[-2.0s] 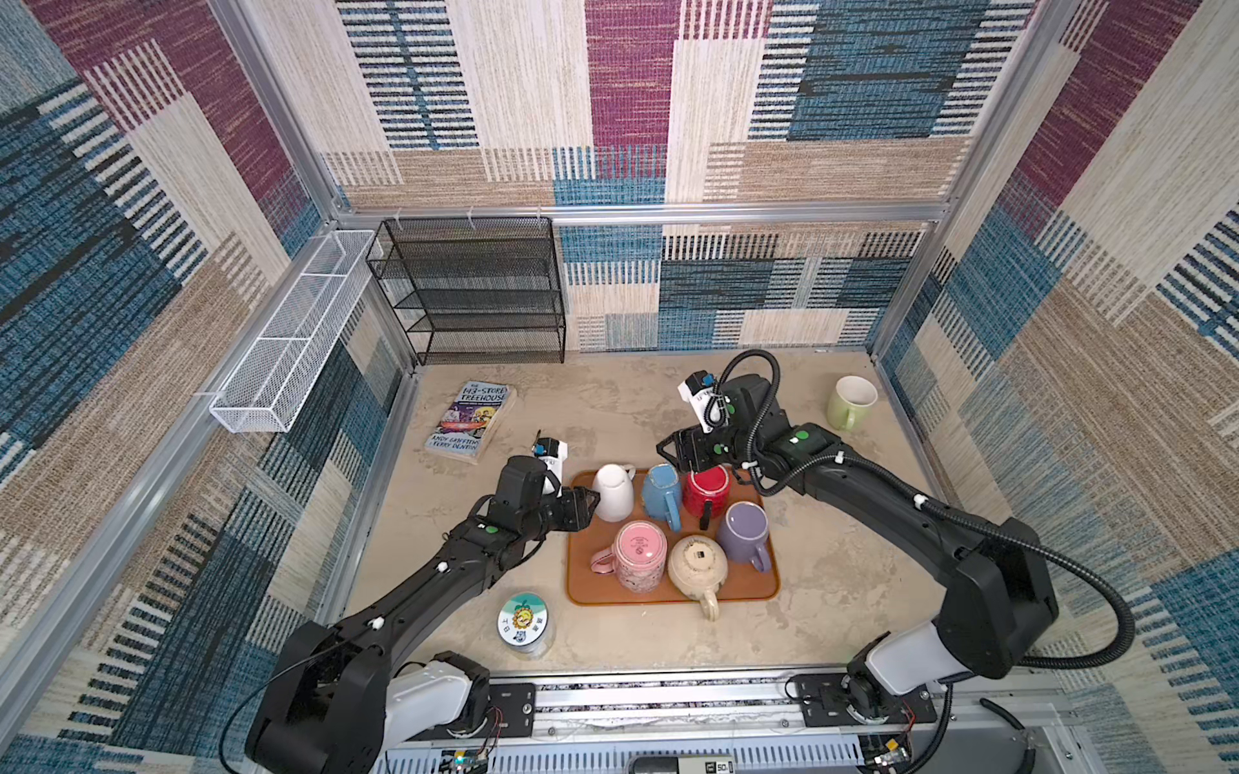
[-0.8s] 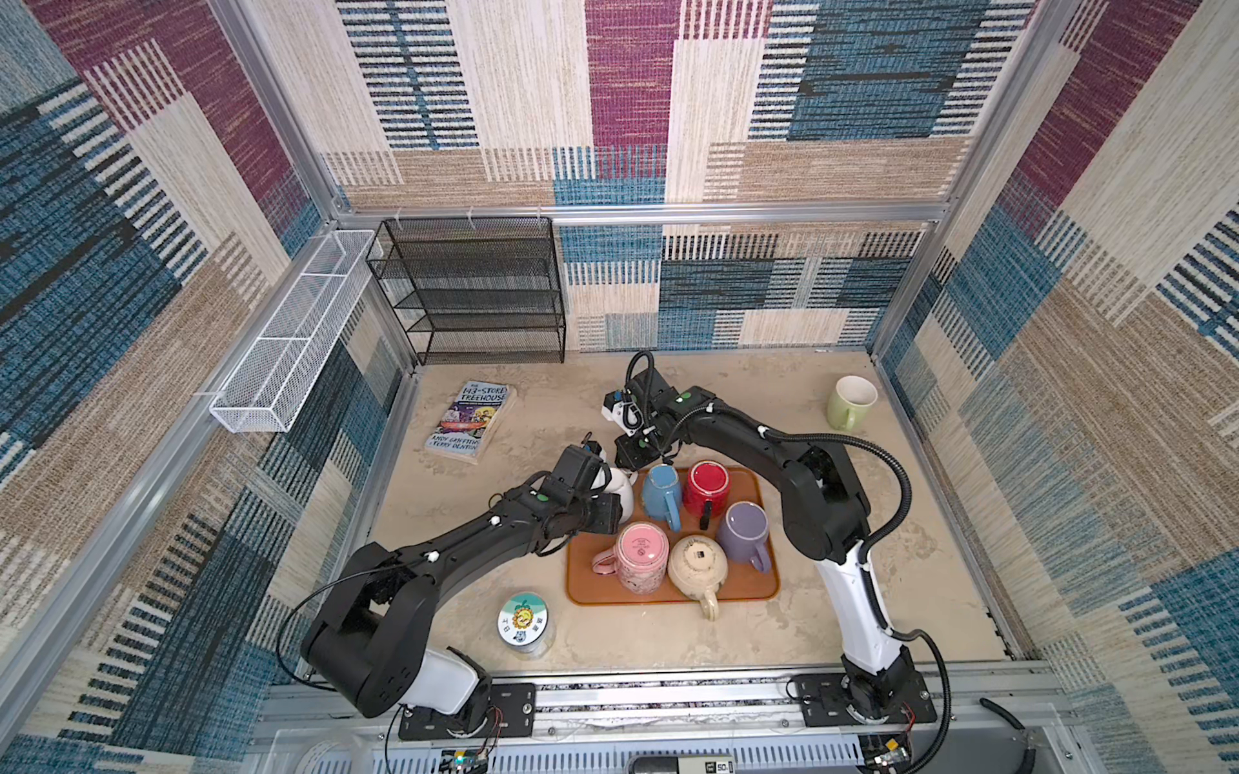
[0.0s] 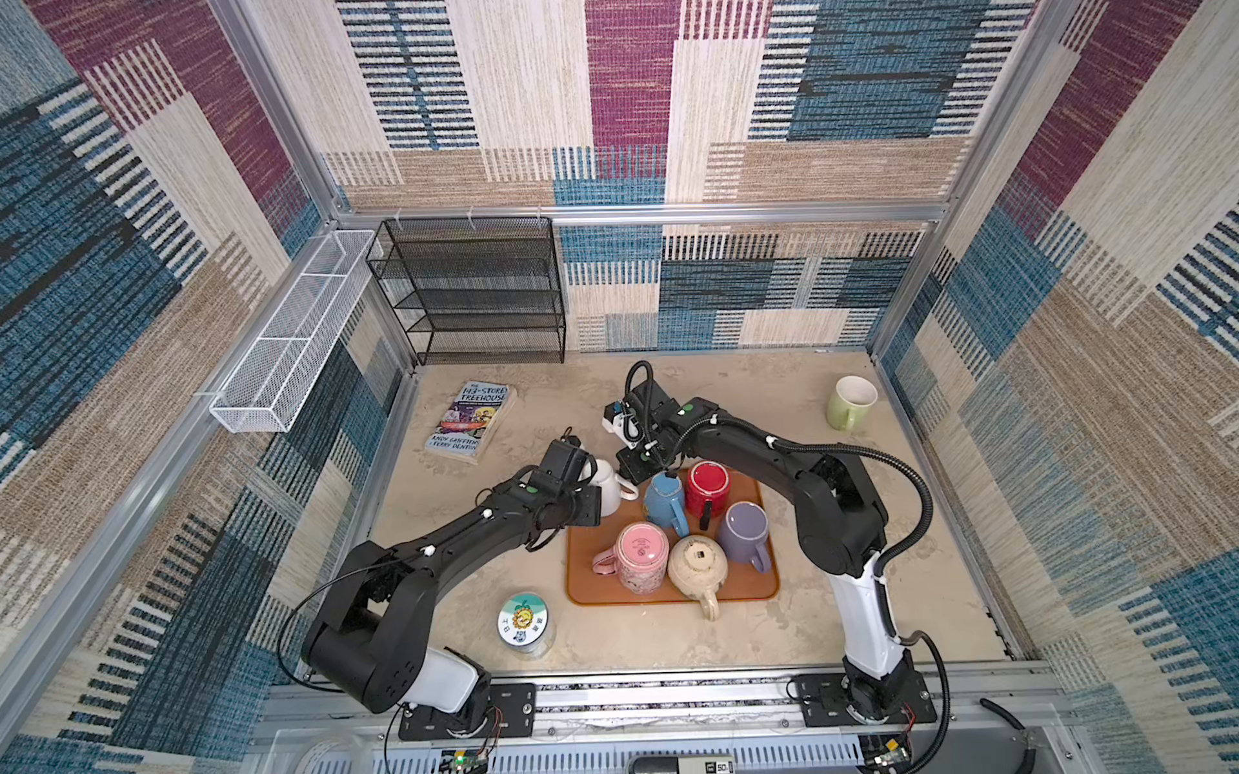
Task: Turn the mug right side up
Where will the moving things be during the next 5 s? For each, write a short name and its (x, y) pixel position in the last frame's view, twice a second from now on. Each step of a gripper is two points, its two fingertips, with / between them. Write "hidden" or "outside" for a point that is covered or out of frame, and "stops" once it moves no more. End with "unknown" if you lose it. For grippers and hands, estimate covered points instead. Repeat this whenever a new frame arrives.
white mug: (606, 488) (605, 488) (603, 488) (599, 488) (597, 488) (593, 488) (592, 488) (592, 488) (594, 490) (583, 461) (618, 420)
robot's left gripper: (570, 504)/(600, 505) (565, 496)/(596, 498) (554, 491)/(594, 493) (543, 501)/(586, 507) (538, 508)/(581, 516) (535, 508)/(578, 516) (536, 509)/(578, 517) (536, 510)/(578, 518) (529, 506)/(572, 514) (531, 499)/(573, 507) (579, 484)/(610, 493)
robot's right gripper: (621, 475)/(626, 472) (625, 466)/(634, 461) (627, 475)/(646, 455) (617, 498)/(632, 476) (616, 501)/(629, 482) (611, 505)/(620, 490) (610, 505)/(617, 494) (613, 503)/(616, 499) (615, 504)/(618, 499) (603, 480)/(607, 475) (633, 446)/(637, 442)

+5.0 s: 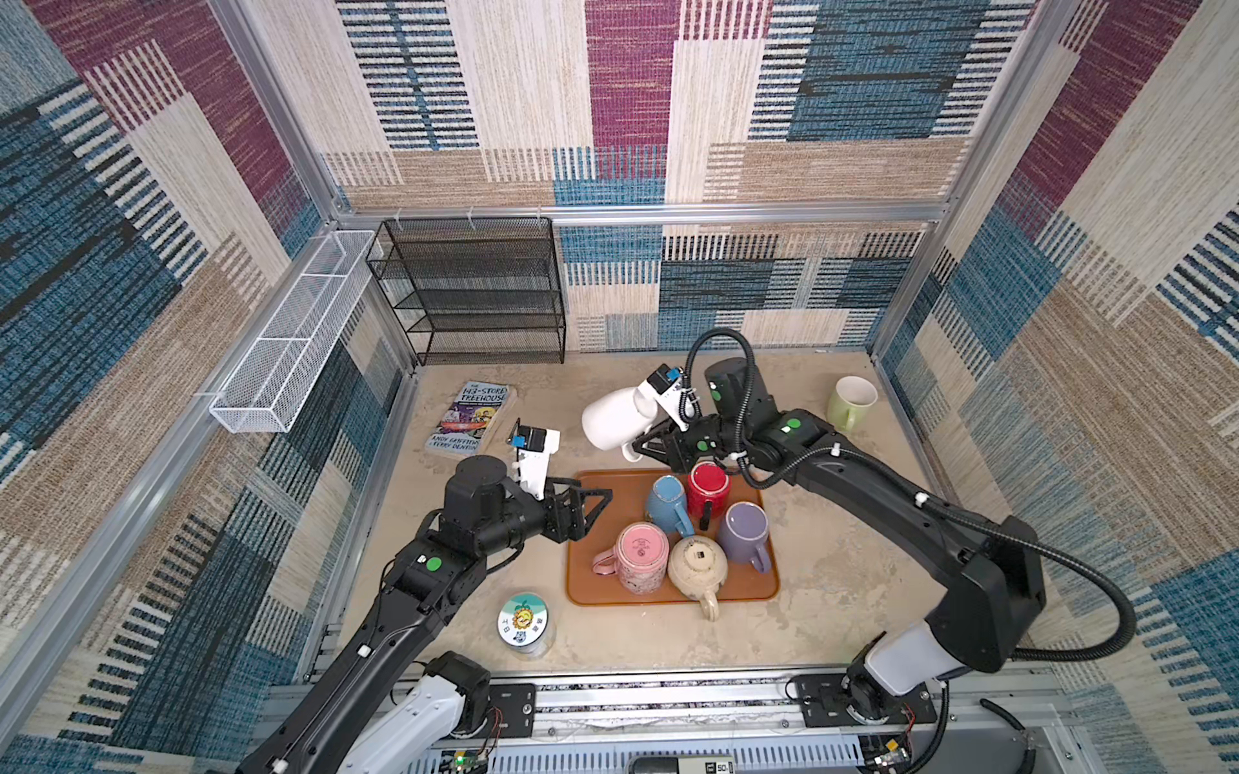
white mug: (618, 420) (658, 404) (671, 391) (672, 386) (674, 381) (681, 378) (699, 372) (707, 381) (693, 410) (691, 424) (691, 426)
robot's left gripper: (579, 484)/(610, 493) (627, 448)/(643, 457) (650, 423)/(658, 431) (666, 420)/(669, 423) (668, 418)/(669, 419) (662, 413)/(665, 414) (684, 395)/(690, 396) (689, 403)/(696, 405) (674, 431)/(680, 434) (669, 440)/(675, 444) (667, 438)/(678, 446)
robot's right gripper: (634, 446)/(637, 442) (671, 434)/(673, 431) (677, 428)/(677, 424) (675, 423)/(674, 420) (674, 419)/(674, 415) (687, 428)/(691, 416) (731, 413)/(756, 413) (753, 419)/(790, 422) (753, 426)/(791, 428) stops

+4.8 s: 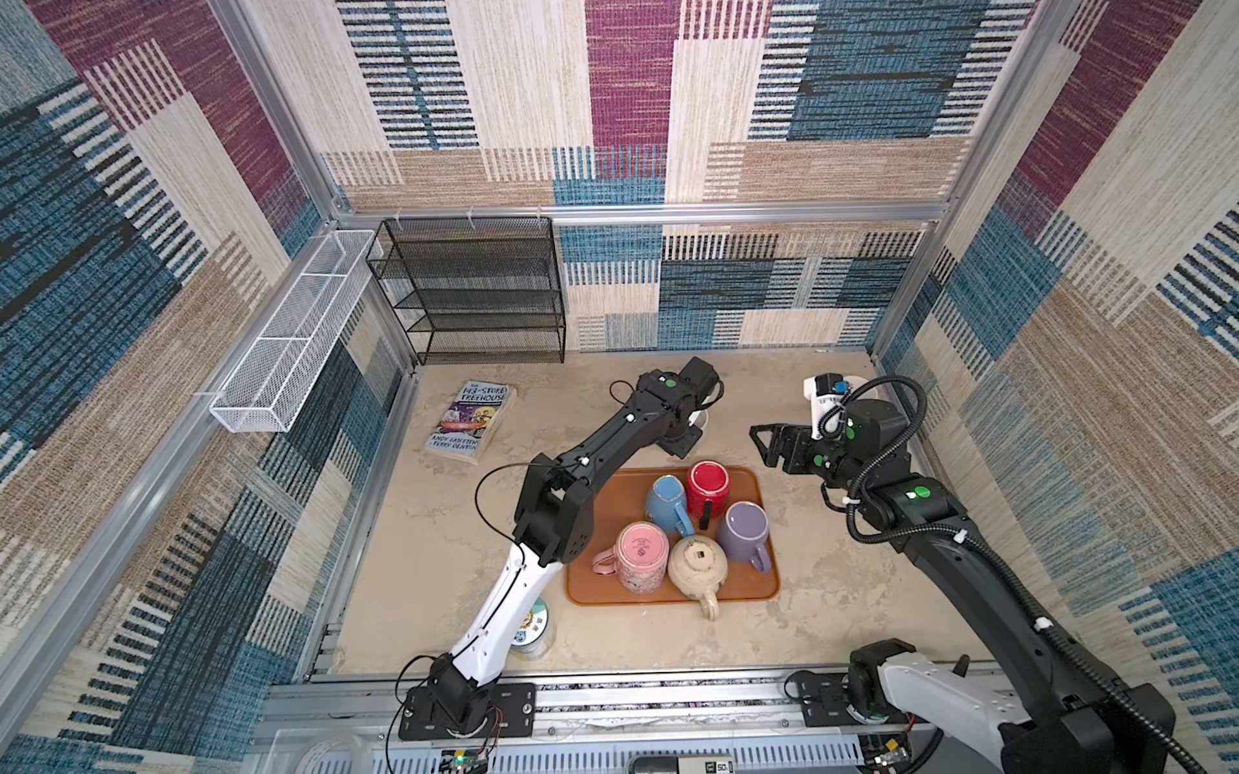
white mug: (691, 426) (691, 426) (691, 426) (691, 426) (691, 426) (691, 426) (692, 426) (693, 426) (697, 422) (702, 418) (724, 410)
robot's left gripper: (668, 440)/(675, 446) (671, 436)/(683, 445) (683, 434)/(699, 443) (659, 412)/(688, 422) (595, 458)/(629, 469) (554, 497)/(589, 508) (555, 509)/(588, 520) stops
robot's right gripper: (751, 431)/(789, 432) (752, 432)/(790, 433) (752, 433)/(790, 435) (731, 441)/(768, 443) (692, 444)/(729, 448) (672, 439)/(706, 444) (682, 444)/(699, 445) (692, 449)/(701, 449) (695, 444)/(706, 444) (703, 439)/(709, 439) (722, 432)/(729, 432)

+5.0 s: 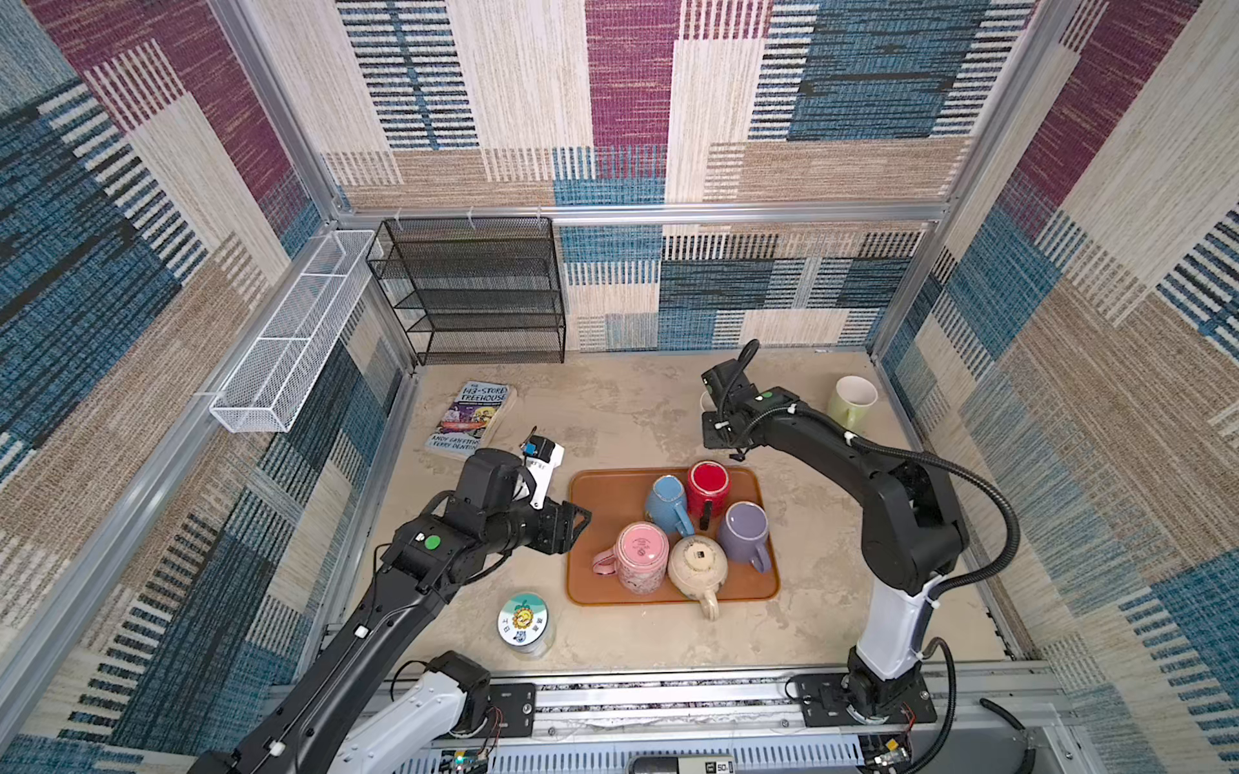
white mug: (720, 410) (778, 406) (797, 414) (806, 417) stops
robot's right gripper: (719, 433)/(726, 433) (776, 431)/(783, 431) (804, 440)/(811, 441) (806, 444)/(812, 444) (808, 438)/(814, 438) (806, 431)/(822, 432) (802, 426)/(834, 428) (767, 431)/(802, 429) (703, 485)/(727, 477) (680, 519)/(701, 507) (670, 521)/(686, 513)

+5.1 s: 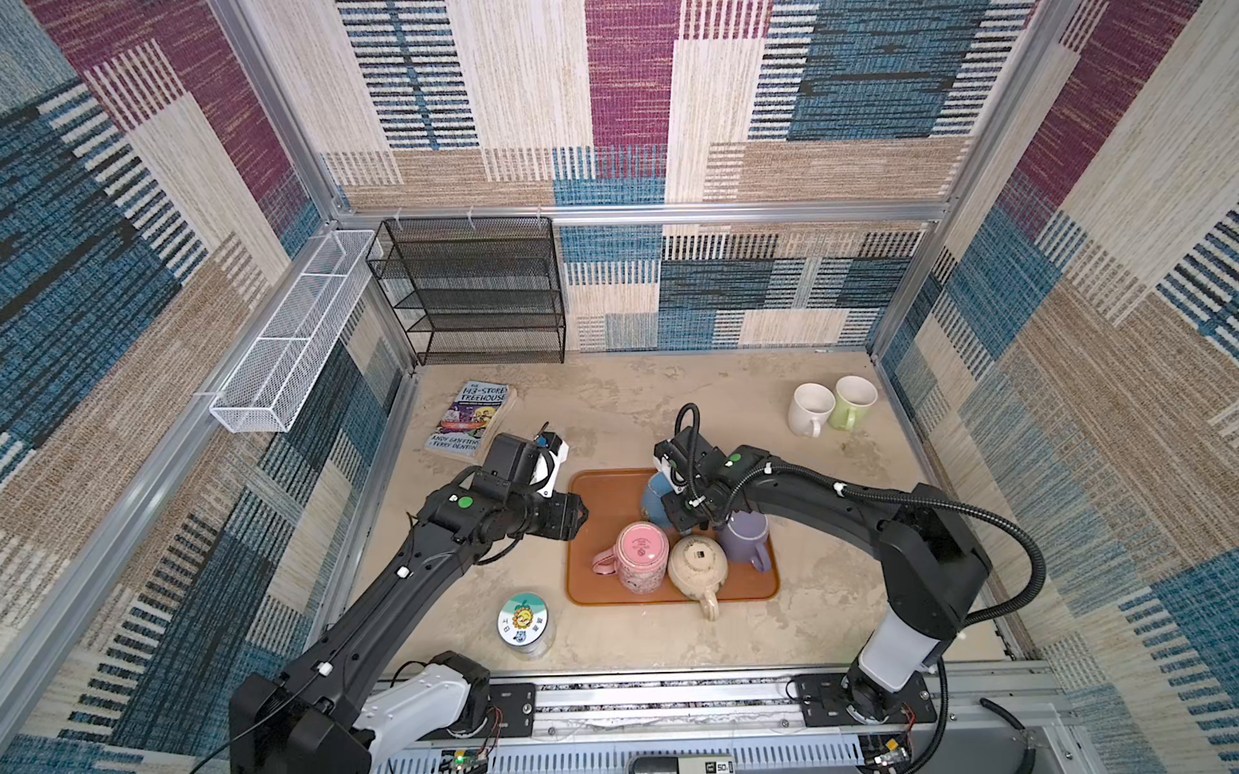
blue mug with flower: (662, 501) (660, 489) (657, 477) (663, 439) (699, 391) (696, 381) (693, 371) (691, 361) (691, 359) (691, 349) (714, 371)
robot's left gripper: (555, 510)/(587, 515) (556, 506)/(587, 511) (558, 505)/(589, 509) (580, 485)/(608, 488) (621, 443)/(640, 445) (661, 419)/(672, 423) (676, 404)/(682, 407) (686, 396)/(688, 397) (683, 397)/(685, 397) (680, 380)/(685, 380) (700, 396)/(707, 397)
robot's right gripper: (669, 517)/(682, 510) (669, 509)/(676, 506) (667, 494)/(672, 491) (671, 456)/(678, 454) (705, 417)/(709, 415) (707, 406)/(708, 404) (700, 400)/(700, 399) (696, 392)/(696, 391) (693, 394)/(693, 391) (714, 406)/(728, 404) (751, 398)/(785, 402)

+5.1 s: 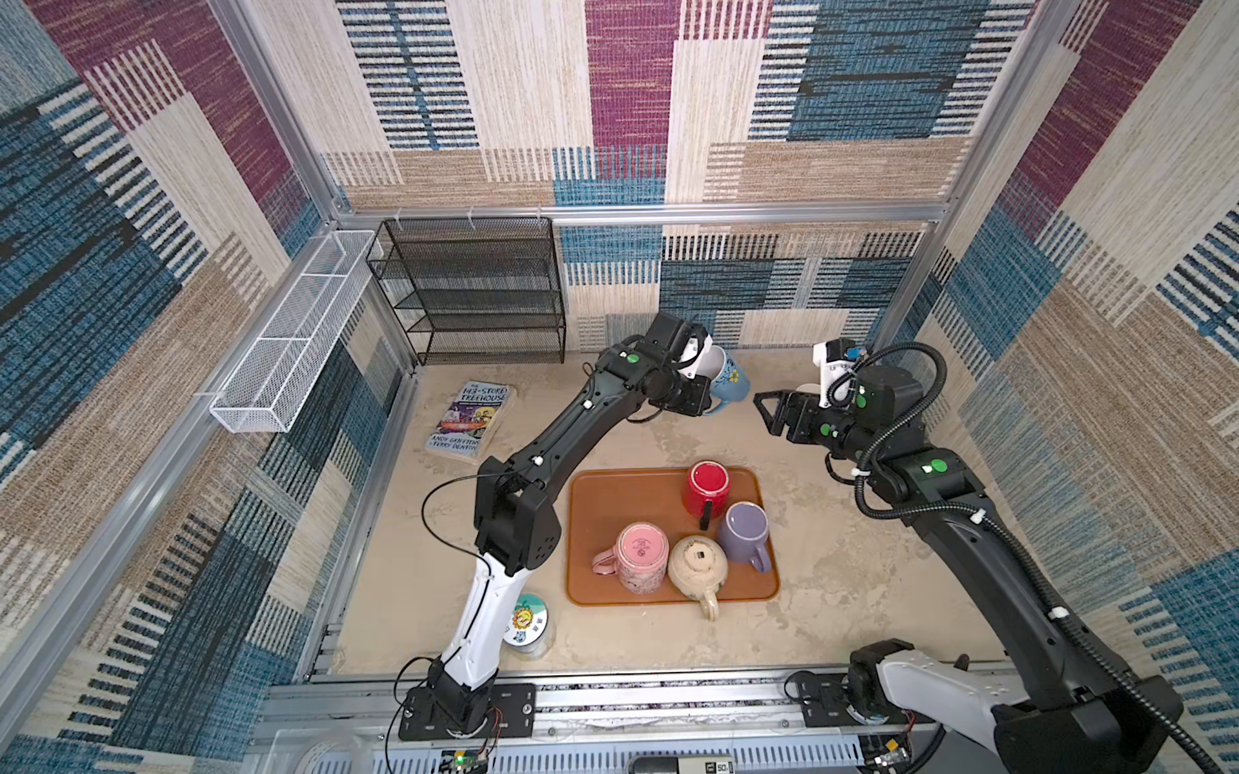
blue mug with flower: (720, 377) (736, 405) (741, 424) (743, 429) (745, 428) stops
robot's left gripper: (704, 403)/(711, 404) (719, 434)/(726, 438) (718, 443)/(725, 447) (719, 447)/(725, 451) (719, 445)/(731, 453) (723, 438)/(738, 448) (718, 430)/(737, 437) (649, 436)/(679, 449) (573, 489)/(606, 505) (561, 524)/(592, 542) (565, 528)/(596, 549)
robot's right gripper: (755, 398)/(792, 402) (766, 407)/(806, 409) (763, 417)/(803, 417) (763, 420)/(804, 420) (764, 424)/(805, 423) (764, 422)/(805, 422) (770, 411)/(813, 414) (740, 448)/(778, 461) (722, 445)/(756, 463) (727, 434)/(760, 454) (729, 436)/(763, 451)

